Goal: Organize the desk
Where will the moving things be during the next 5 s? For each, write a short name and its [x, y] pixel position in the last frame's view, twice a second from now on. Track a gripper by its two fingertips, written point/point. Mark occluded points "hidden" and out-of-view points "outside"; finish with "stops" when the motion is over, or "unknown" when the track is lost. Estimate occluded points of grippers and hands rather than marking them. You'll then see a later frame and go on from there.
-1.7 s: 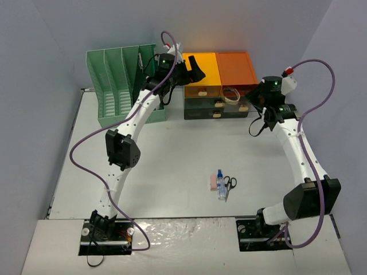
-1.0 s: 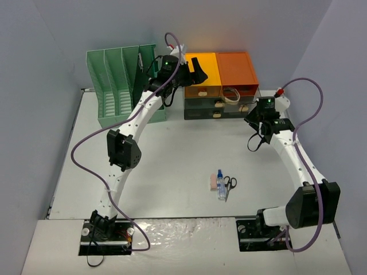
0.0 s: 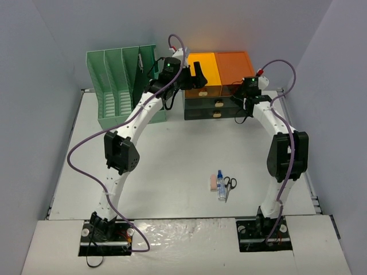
small drawer of the yellow compartment: [202, 89] [202, 89] [202, 89] [202, 89] [202, 89] [202, 89] [202, 92] [203, 101] stops
robot's left gripper: [191, 83]/[205, 82] [190, 83]/[205, 82] [188, 82]/[202, 81] [177, 95]/[191, 93] [177, 95]/[191, 93] [175, 89]/[190, 88] [175, 87]/[189, 86] [175, 87]/[189, 86] [171, 88]/[186, 86] [153, 89]/[170, 89] [147, 95]/[165, 96]
robot's right gripper: [234, 99]/[239, 103] [208, 96]/[212, 100] [206, 91]/[206, 95] [197, 90]/[196, 93] [198, 90]/[198, 95] [203, 90]/[203, 93] [204, 95]/[204, 98] [205, 108]/[206, 111] [200, 99]/[207, 111] [224, 137]/[236, 144] [227, 185]/[233, 186]

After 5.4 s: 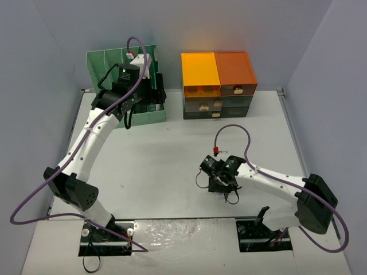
pink mini stapler: hidden hidden hidden hidden hidden hidden hidden [197, 84] [199, 89] [200, 96] [200, 99]
robot's left gripper: [146, 95]/[164, 95] [145, 95]/[163, 95] [144, 95]/[162, 96] [143, 96]/[162, 97] [142, 98]/[160, 99] [138, 100]/[157, 101] [138, 104]/[156, 105] stops
robot's right gripper: [215, 190]/[221, 191] [210, 182]/[215, 182] [210, 182]/[216, 182] [213, 185]/[219, 185] [211, 186]/[215, 186] [194, 115]/[199, 116] [204, 96]/[208, 98] [200, 79]/[203, 81] [196, 94]/[198, 96] [199, 95]/[202, 98] [197, 91]/[205, 98]

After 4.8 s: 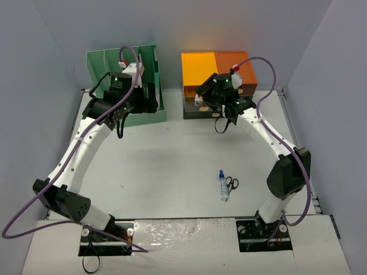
small drawer of the yellow compartment: [203, 99] [203, 99] [203, 99] [203, 99] [203, 99] [203, 96] [202, 91] stops
pink mini stapler: [200, 99] [200, 99] [200, 99] [200, 99] [200, 99] [199, 96] [198, 92] hidden hidden hidden hidden
robot's left gripper: [137, 104]/[156, 104] [139, 102]/[157, 102] [169, 80]/[184, 78] [180, 86]/[193, 84] [173, 83]/[187, 82] stops
robot's right gripper: [197, 91]/[204, 98] [206, 103]/[213, 110] [207, 120]/[216, 125] [205, 124]/[214, 128] [200, 126]/[210, 130] [202, 107]/[211, 111] [200, 101]/[209, 105] [200, 100]/[209, 103] [224, 113]/[231, 118] [215, 111]/[216, 117] [215, 102]/[215, 108]

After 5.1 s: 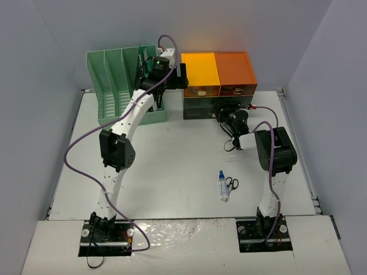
wide drawer of the teal compartment: [218, 101] [218, 101] [219, 105] [219, 109] stops
clear spray bottle with blue cap: [223, 186] [223, 186] [223, 186] [223, 186] [223, 186] [223, 186] [223, 186] [223, 186] [223, 186] [221, 185] [202, 140]
robot's right gripper: [216, 99]/[215, 105] [215, 100]/[215, 104] [217, 107]/[217, 110] [218, 119]/[219, 122] [214, 116]/[221, 127] [224, 124]/[234, 134] [226, 170]/[234, 172] [225, 193]/[233, 194] [220, 184]/[228, 185] [217, 188]/[224, 188] [202, 156]/[206, 158]

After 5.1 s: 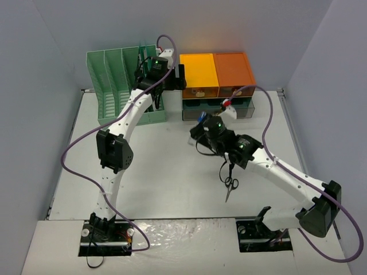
clear spray bottle with blue cap: [198, 128] [216, 96] [221, 86] [221, 98] [220, 102] hidden hidden hidden hidden hidden hidden
robot's right gripper: [194, 131]/[198, 133] [211, 91]/[213, 96] [216, 83]/[216, 88] [218, 97]/[217, 102] [217, 99]/[217, 104] [216, 93]/[216, 106] [218, 97]/[219, 103] [223, 126]/[223, 126] [222, 118]/[222, 118] [219, 109]/[219, 109] [218, 126]/[219, 129]

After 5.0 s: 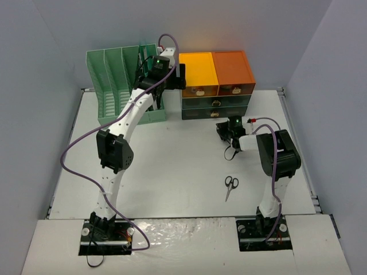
wide drawer of the dark green compartment: [214, 113] [214, 113] [214, 113] [214, 113] [214, 113] [214, 113] [216, 121] [216, 124] stops
robot's right gripper: [218, 126]/[219, 129] [214, 119]/[214, 122] [211, 115]/[211, 120] [211, 114]/[211, 119] [213, 113]/[212, 117] [213, 113]/[213, 116] [215, 127]/[215, 130] [210, 134]/[211, 136] [212, 134]/[217, 142] [227, 173]/[232, 177] [236, 185]/[242, 189]

